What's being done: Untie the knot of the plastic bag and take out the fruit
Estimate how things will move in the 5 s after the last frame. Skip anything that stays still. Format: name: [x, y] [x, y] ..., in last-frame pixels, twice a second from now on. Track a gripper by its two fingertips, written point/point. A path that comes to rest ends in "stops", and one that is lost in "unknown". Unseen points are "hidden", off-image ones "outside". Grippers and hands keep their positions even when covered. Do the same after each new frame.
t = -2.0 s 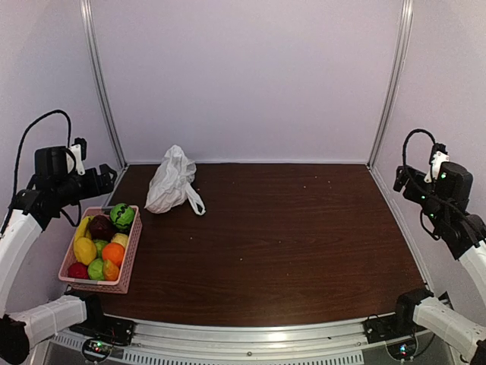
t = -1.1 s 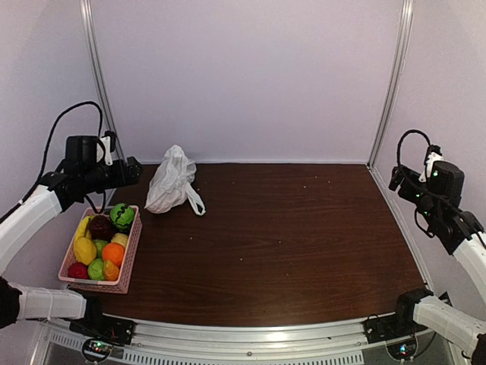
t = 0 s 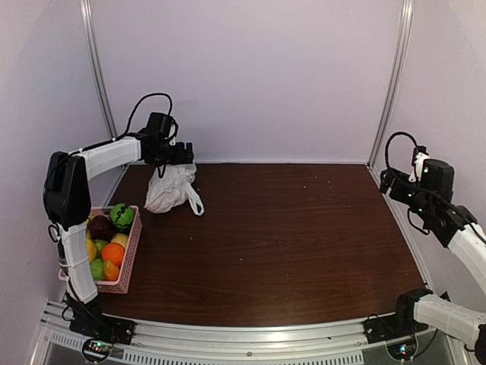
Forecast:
white plastic bag: [172, 186] [170, 190] [169, 190] [180, 175] [212, 191] [249, 231] [257, 250] stops
robot's left gripper: [169, 160]/[193, 158] [169, 176]/[190, 178] [176, 182]/[181, 183] [179, 159]/[179, 159] [216, 171]/[216, 171] [255, 212]/[255, 212] [254, 230]/[261, 235] [221, 191]/[241, 201] [210, 241]/[234, 243] [214, 252]/[234, 251] [223, 247]/[237, 246]
robot's right gripper: [382, 173]/[408, 183] [378, 174]/[404, 184] [378, 173]/[403, 184] [378, 173]/[402, 184] [371, 170]/[396, 178] [362, 172]/[385, 179] [342, 184]/[363, 189] [331, 188]/[352, 188] [312, 202]/[333, 197] [305, 213]/[324, 206] [296, 221]/[315, 213]

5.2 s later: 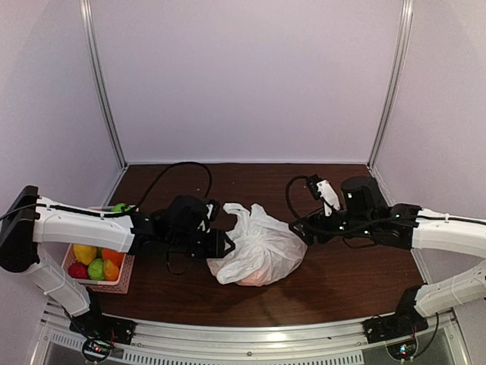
white plastic bag: [257, 250] [255, 249] [254, 249] [255, 243] [259, 240] [260, 242] [260, 242] [260, 242] [261, 241] [263, 240] [267, 238]
robot's left gripper: [225, 247]/[234, 246] [229, 245]/[229, 245] [229, 243]/[229, 243] [232, 237]/[232, 237] [233, 229]/[233, 229] [222, 221]/[234, 223] [242, 236]/[255, 239] [244, 238]/[256, 240] [248, 238]/[259, 240] [253, 237]/[253, 237] [254, 228]/[254, 228]
robot's right gripper: [289, 227]/[309, 217] [273, 234]/[293, 219] [264, 246]/[277, 234] [270, 233]/[270, 233] [280, 236]/[280, 236] [279, 235]/[279, 235] [279, 234]/[279, 234] [279, 234]/[279, 234] [279, 234]/[279, 234] [279, 234]/[279, 234] [284, 228]/[284, 228]

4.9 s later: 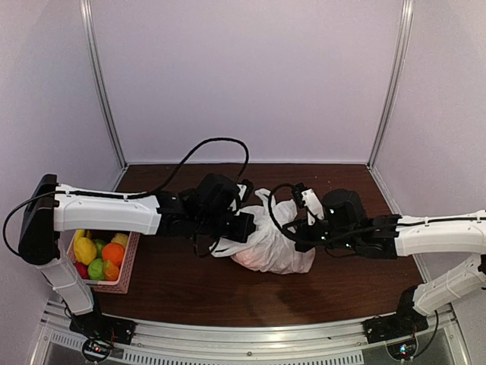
white plastic bag: [267, 237] [267, 243] [267, 245] stops
robot's left gripper: [254, 228]/[254, 228] [248, 235]/[248, 235] [242, 234]/[242, 234] [241, 231]/[241, 231] [243, 232]/[243, 232] [243, 233]/[243, 233] [242, 235]/[242, 235] [240, 233]/[240, 233] [234, 236]/[234, 236] [226, 224]/[243, 227] [238, 223]/[257, 229]
robot's right gripper: [284, 228]/[284, 228] [284, 236]/[284, 236] [285, 238]/[285, 238] [280, 235]/[291, 231] [265, 218]/[289, 211] [266, 228]/[290, 221] [278, 224]/[281, 224] [287, 220]/[287, 220] [294, 229]/[294, 229] stops

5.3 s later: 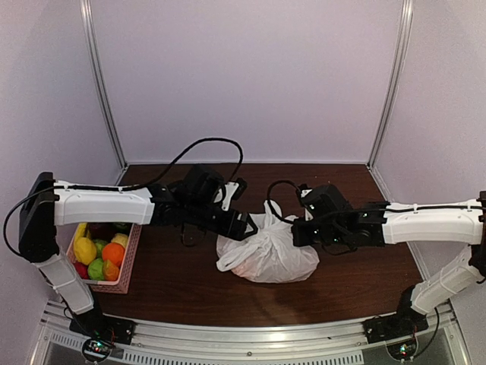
robot's left gripper: [237, 225]/[257, 231] [243, 229]/[257, 234] [251, 231]/[253, 232] [250, 223]/[250, 223] [243, 228]/[243, 228] [246, 226]/[246, 226] [246, 227]/[246, 227] [245, 228]/[245, 228] [243, 229]/[243, 229] [241, 224]/[241, 224] [238, 214]/[238, 214]
robot's right gripper: [293, 229]/[293, 229] [291, 230]/[291, 230] [291, 230]/[291, 230] [300, 223]/[300, 223] [306, 232]/[306, 232] [291, 210]/[312, 205] [267, 219]/[281, 210] [265, 227]/[275, 219] [268, 236]/[273, 231] [274, 230]/[274, 230] [285, 218]/[285, 218]

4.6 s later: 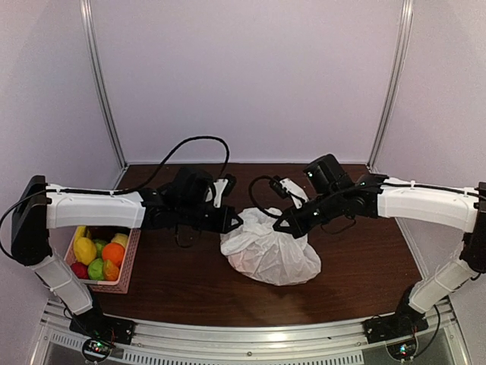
robot's left gripper: [241, 223]/[241, 223] [237, 215]/[237, 215] [223, 213]/[237, 216] [244, 200]/[254, 206] [261, 213]/[270, 221] [254, 219]/[265, 229] [254, 221]/[258, 225] [255, 217]/[255, 217] [249, 222]/[249, 222] stops
robot's right gripper: [275, 228]/[275, 228] [286, 219]/[286, 219] [287, 224]/[287, 224] [286, 222]/[286, 222] [287, 220]/[287, 220] [287, 220]/[287, 220] [287, 220]/[287, 220] [292, 213]/[292, 213] [302, 220]/[302, 220] [295, 210]/[303, 208] [281, 206]/[292, 204]

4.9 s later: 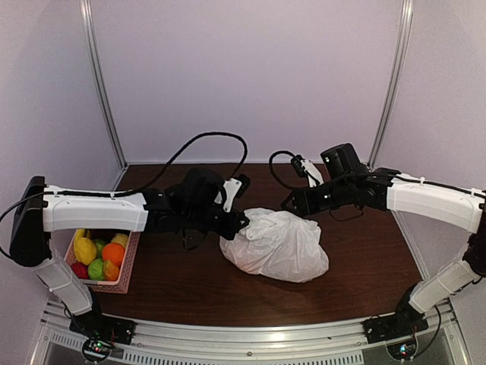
robot's left gripper: [247, 222]/[247, 222] [248, 222]/[248, 222] [247, 221]/[247, 221] [245, 217]/[245, 217] [237, 220]/[237, 220] [226, 207]/[247, 216] [243, 189]/[265, 204] [252, 193]/[276, 211] [260, 195]/[276, 207] [263, 194]/[263, 194] [251, 188]/[251, 188]
robot's right gripper: [282, 206]/[293, 204] [272, 217]/[281, 214] [275, 213]/[275, 213] [287, 200]/[287, 200] [299, 213]/[299, 213] [296, 200]/[307, 201] [295, 195]/[311, 198] [294, 197]/[313, 200] [295, 199]/[315, 202] [294, 197]/[315, 198] [280, 199]/[299, 197]

